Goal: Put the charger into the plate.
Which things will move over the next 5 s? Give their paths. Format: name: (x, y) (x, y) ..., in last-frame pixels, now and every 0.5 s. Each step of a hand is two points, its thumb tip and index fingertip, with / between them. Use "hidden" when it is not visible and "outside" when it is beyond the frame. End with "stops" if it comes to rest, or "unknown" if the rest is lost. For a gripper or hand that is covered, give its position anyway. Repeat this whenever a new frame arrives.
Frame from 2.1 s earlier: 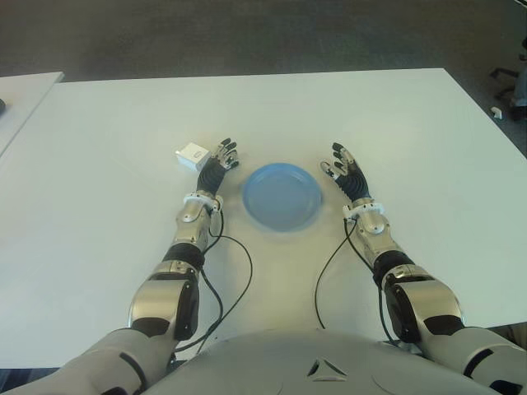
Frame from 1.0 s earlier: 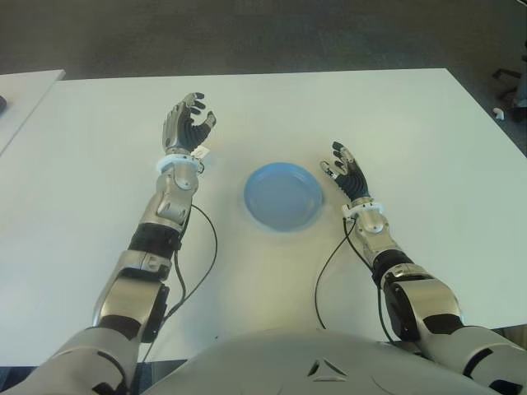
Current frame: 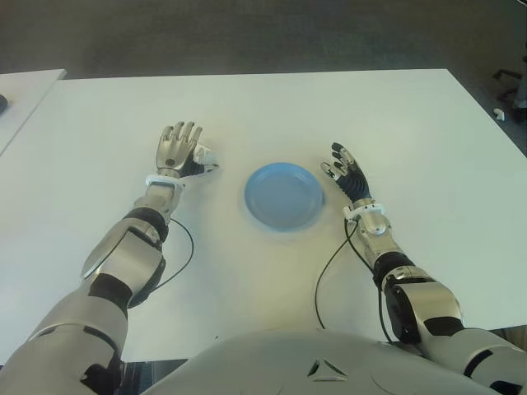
left robot hand: (218, 166)/(201, 128) (222, 165)/(202, 134) (225, 163)/(202, 140) (226, 157)/(201, 141) (224, 159)/(201, 141) (224, 170)/(204, 145) (218, 169)/(210, 147) (212, 169)/(215, 148) (211, 168)/(215, 148) (212, 166)/(212, 145) (213, 164)/(208, 143)

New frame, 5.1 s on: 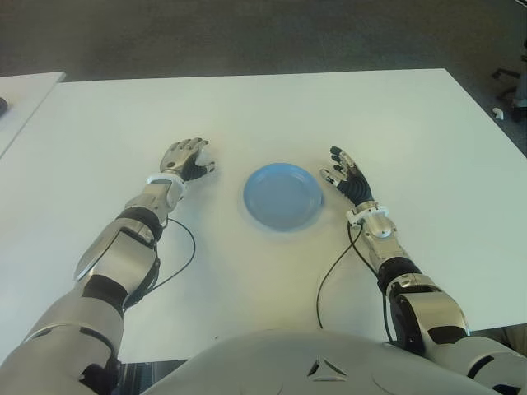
white charger: (193, 159) (193, 160) (193, 161) (193, 163) (193, 163) (193, 166) (195, 173) (192, 172) (190, 165) (191, 146) (197, 134)
left robot hand: (213, 164)/(207, 142) (218, 165)/(208, 143) (223, 170)/(209, 146) (228, 174)/(210, 149) (229, 175)/(210, 149) (227, 179)/(212, 152) (221, 178)/(214, 162) (222, 182)/(210, 158) (226, 177)/(211, 150) (230, 149)/(211, 121) (238, 132)/(218, 102)

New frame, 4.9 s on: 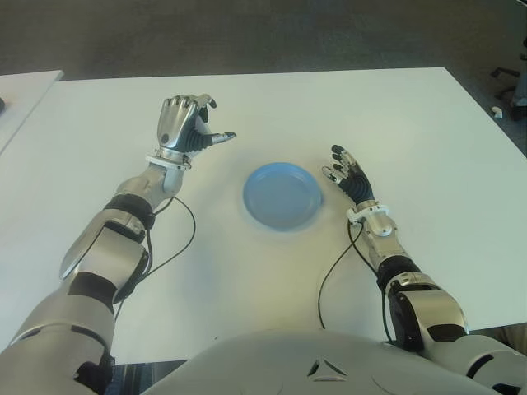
white charger: (195, 136) (208, 131) (228, 136) (253, 144) (269, 151) (283, 158) (282, 172) (274, 202) (266, 211) (271, 206) (273, 205)
left robot hand: (236, 135)/(215, 105) (250, 129)/(233, 98) (272, 137)/(258, 105) (297, 147)/(285, 116) (314, 154)/(303, 123) (328, 161)/(317, 132) (323, 171)/(318, 141) (310, 182)/(317, 138) (315, 181)/(321, 142) (314, 181)/(320, 143) (301, 156)/(305, 120)

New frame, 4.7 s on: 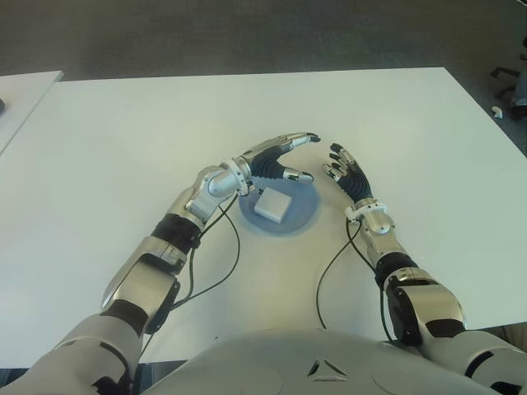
left robot hand: (313, 179)/(319, 140) (292, 141)/(296, 107) (235, 101)/(228, 75) (225, 110)/(217, 92) (217, 120)/(208, 109) (216, 134)/(210, 126) (216, 141)/(208, 136) (213, 148)/(205, 141) stops

